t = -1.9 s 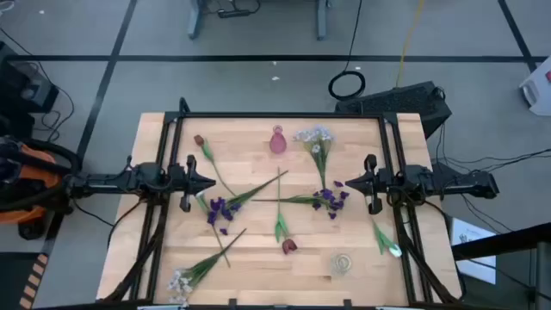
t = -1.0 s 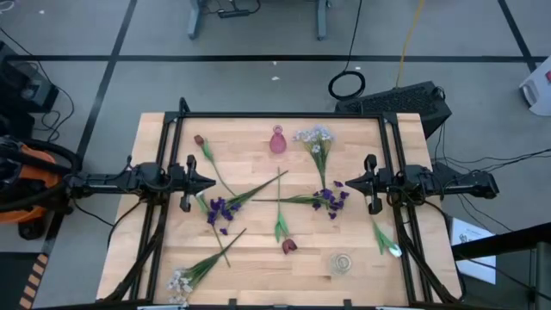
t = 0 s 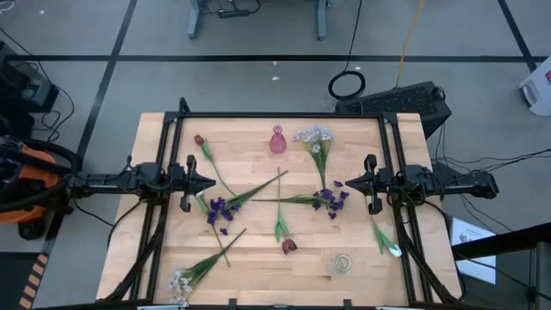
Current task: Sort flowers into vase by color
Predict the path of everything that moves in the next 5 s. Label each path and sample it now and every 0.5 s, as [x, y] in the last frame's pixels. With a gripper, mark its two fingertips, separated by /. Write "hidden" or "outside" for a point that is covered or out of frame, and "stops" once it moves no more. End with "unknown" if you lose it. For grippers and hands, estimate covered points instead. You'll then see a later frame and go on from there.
robot's left gripper: [216, 183]/[216, 184] [216, 183]/[216, 184] [215, 178]/[215, 179] [220, 170]/[220, 170] [230, 160]/[230, 160] [223, 145]/[224, 145] [224, 146]/[224, 146] [224, 146]/[224, 146] [213, 173]/[213, 173] [196, 196]/[201, 196] [197, 208]/[204, 207]

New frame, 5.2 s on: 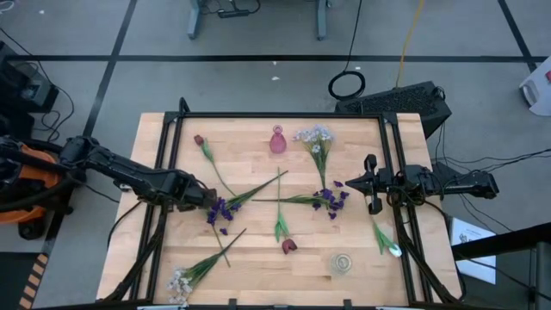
white tulip: [209, 219] [209, 219] [210, 219] [210, 220] [212, 218] [218, 205] [234, 152] [250, 100] [261, 92] [271, 95] [275, 103]
robot's left gripper: [196, 207]/[203, 206] [196, 207]/[203, 206] [198, 206]/[205, 205] [200, 208]/[207, 208] [204, 205]/[207, 205] [215, 188]/[216, 188] [229, 143]/[229, 143] [252, 90]/[252, 90] [264, 83]/[264, 83] [272, 91]/[272, 92] [277, 101]/[278, 103]

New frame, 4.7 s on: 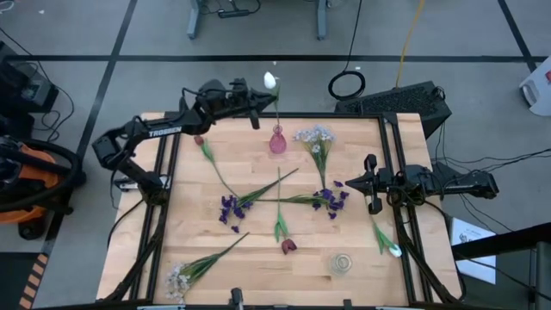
white tulip: [275, 96] [276, 108] stops
robot's left gripper: [276, 97]/[277, 99] [276, 106]/[277, 109] [264, 105]/[267, 113] [239, 110]/[245, 115] [238, 152]/[246, 156] [234, 184]/[241, 188] [228, 183]/[235, 190] [215, 179]/[220, 187] [211, 186]/[214, 193] stops
robot's right gripper: [345, 183]/[345, 183] [345, 183]/[345, 183] [345, 183]/[345, 183] [345, 183]/[345, 183] [345, 183]/[345, 183] [345, 181]/[345, 181] [336, 171]/[336, 171] [299, 189]/[299, 189] [280, 210]/[279, 209] stops

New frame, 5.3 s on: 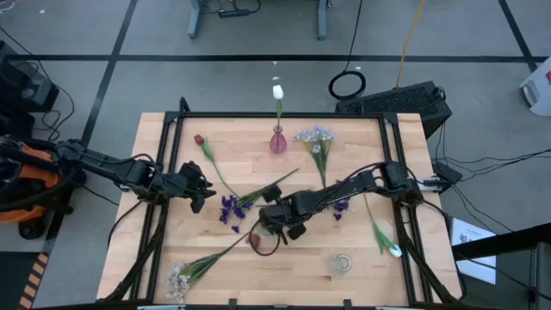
dark red tulip: [273, 221] [301, 221] [329, 221] [344, 229] [343, 237] [341, 244] [340, 243] [343, 243] [342, 249] stops
clear glass vase: [341, 263] [341, 263] [341, 263] [341, 263] [341, 263] [341, 263] [341, 263] [348, 264] stops
robot's left gripper: [213, 185]/[216, 193] [216, 186]/[219, 193] [222, 185]/[224, 192] [225, 187]/[228, 194] [228, 190]/[231, 197] [229, 190]/[232, 196] [231, 189]/[233, 196] [231, 189]/[233, 196] [231, 188]/[233, 195] [230, 186]/[234, 191] [227, 178]/[232, 182]
robot's right gripper: [276, 211]/[276, 211] [290, 185]/[290, 185] [329, 208]/[329, 208] [341, 239]/[341, 239] [344, 237]/[344, 237] [340, 244]/[340, 244] [343, 248]/[343, 247] [343, 250]/[346, 246] [349, 253]/[354, 246] [364, 243]/[368, 237] [379, 232]/[382, 228]

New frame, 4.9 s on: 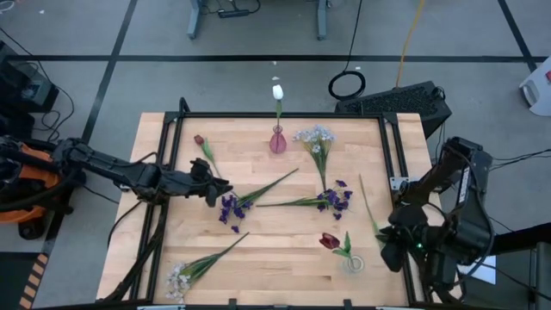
dark red tulip: [212, 162] [212, 162] [212, 162] [213, 163] [220, 138] [254, 116] [279, 125] [305, 133] [326, 141] stops
robot's left gripper: [229, 181]/[233, 186] [220, 167]/[227, 168] [212, 167]/[220, 166] [214, 167]/[215, 167] [224, 141]/[224, 141] [263, 129]/[264, 129] [319, 147]/[319, 147] [323, 152]/[323, 152] [324, 155]/[324, 155] [324, 159]/[324, 159] [324, 159]/[324, 159]
robot's right gripper: [377, 235]/[380, 231] [382, 216]/[383, 215] [378, 210]/[379, 209] [371, 207]/[372, 206] [368, 208]/[370, 207] [366, 184]/[367, 183] [345, 163]/[345, 161] [326, 157]/[327, 156] [322, 157]/[323, 154] [320, 155]/[323, 146] [321, 151]/[321, 150]

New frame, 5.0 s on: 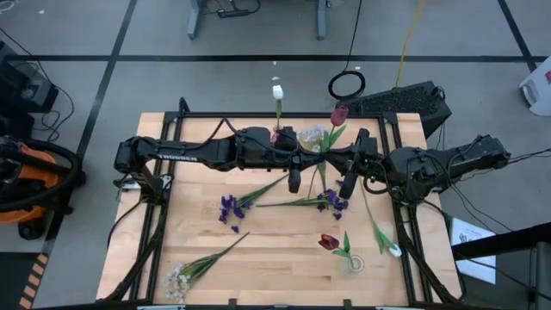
dark red tulip: [328, 143] [340, 140] [366, 145] [371, 177] [376, 206] [379, 233] [373, 241] [368, 249] [362, 255] [353, 250] [353, 250]
robot's left gripper: [324, 159]/[324, 159] [320, 162]/[321, 170] [301, 167]/[302, 176] [295, 181]/[298, 190] [300, 196]/[302, 203] [301, 195]/[303, 203] [301, 196]/[303, 204] [301, 199]/[303, 207] [301, 199]/[303, 207] [298, 200]/[301, 208] [279, 196]/[283, 202]
robot's right gripper: [321, 151]/[321, 150] [324, 151]/[324, 151] [357, 157]/[357, 157] [366, 188]/[366, 188] [374, 225]/[374, 225] [373, 237]/[373, 237] [369, 240]/[369, 240] [365, 245]/[365, 244] [366, 267]/[364, 260] [382, 255]/[382, 251] [394, 227]/[394, 227]

